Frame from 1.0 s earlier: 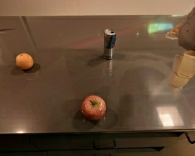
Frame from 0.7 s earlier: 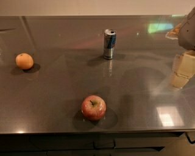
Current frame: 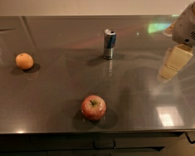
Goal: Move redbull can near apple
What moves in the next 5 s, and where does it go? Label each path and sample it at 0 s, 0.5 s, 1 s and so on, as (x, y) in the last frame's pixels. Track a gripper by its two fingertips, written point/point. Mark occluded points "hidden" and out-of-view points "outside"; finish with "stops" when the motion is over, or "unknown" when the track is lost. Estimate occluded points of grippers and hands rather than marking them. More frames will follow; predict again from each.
Red Bull can: (110, 44) (110, 44) (110, 44) (110, 44) (110, 44) (110, 44) (110, 44) (110, 43) (111, 41) (112, 44) (113, 50)
robot gripper: (161, 80)/(164, 33) (145, 67)/(157, 27) (132, 59)/(148, 24) (120, 53)/(137, 23) (109, 47)/(126, 22) (104, 46)/(121, 25) (104, 46)/(115, 32) (106, 44)/(110, 37) (107, 41)/(111, 34) (109, 44)/(112, 37) (110, 50)/(113, 42)

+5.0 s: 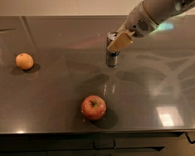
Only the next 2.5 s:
Red Bull can: (113, 50) (109, 58) (101, 67) (95, 73) (92, 76) (91, 78)
robot gripper: (110, 50)/(113, 42) (106, 59)/(109, 50) (98, 68)/(101, 58) (92, 74)/(95, 63) (88, 79)/(91, 68) (87, 80)/(90, 69)

